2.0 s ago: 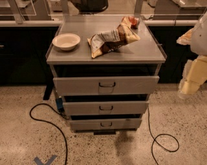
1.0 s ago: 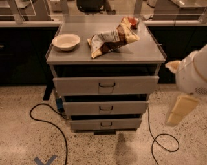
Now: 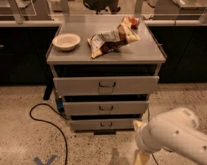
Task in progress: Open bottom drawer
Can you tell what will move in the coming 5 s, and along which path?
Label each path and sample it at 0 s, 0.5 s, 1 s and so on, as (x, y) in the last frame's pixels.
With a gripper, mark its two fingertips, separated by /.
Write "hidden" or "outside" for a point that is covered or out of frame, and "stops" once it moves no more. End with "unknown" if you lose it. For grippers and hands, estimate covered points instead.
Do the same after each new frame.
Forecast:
robot gripper with yellow fingers: (134, 121)/(136, 164) (129, 145)/(131, 164) (129, 153)/(130, 164) (130, 157)/(130, 164) (131, 160)/(129, 164) (132, 161)/(128, 164) (135, 159)/(128, 164) (133, 156)/(126, 164) (131, 147)/(125, 164) (131, 141)/(124, 163) (131, 128)/(124, 158)

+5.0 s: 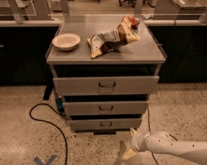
robot gripper with yellow fingers: (131, 128)/(124, 158) (127, 126)/(120, 155) (124, 125)/(116, 151) (122, 124)/(114, 148) (120, 123)/(111, 145) (119, 122)/(110, 143) (118, 122)/(110, 143) (121, 120)/(111, 141) (121, 119)/(111, 141) (118, 121)/(108, 142) (114, 123)/(104, 145)

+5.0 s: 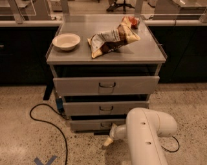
robot gripper with yellow fingers: (114, 123)/(104, 145) (115, 122)/(106, 145) (117, 122)/(108, 144) (120, 121)/(111, 144) (120, 120)/(109, 143) (119, 120)/(108, 142) (118, 118)/(107, 140) (116, 116)/(104, 135) (115, 113)/(102, 131) (114, 112)/(102, 129) (111, 114)/(102, 129)

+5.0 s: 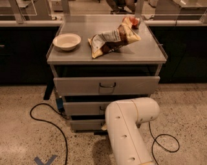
gray drawer with black handle: (106, 124) (106, 124) (106, 124) (106, 124) (106, 124) (106, 125) (106, 126) (106, 128) (106, 131) (107, 133) (107, 134)
robot gripper with yellow fingers: (111, 114)/(102, 129) (109, 117)/(102, 129) (108, 119)/(102, 129) (107, 121)/(103, 128) (106, 123)/(104, 127) (106, 125)/(104, 128) (105, 127)/(103, 130) (105, 131)/(103, 134) (105, 137)/(103, 140) (106, 140)/(103, 143) (107, 139)/(104, 144)

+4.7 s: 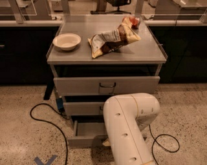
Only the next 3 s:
robot gripper with yellow fingers: (106, 141)/(103, 144) (108, 138)/(104, 144) (109, 136)/(105, 143) (109, 139)/(107, 145) (111, 145)/(110, 150) (114, 154)/(113, 158) (116, 162)/(115, 164)

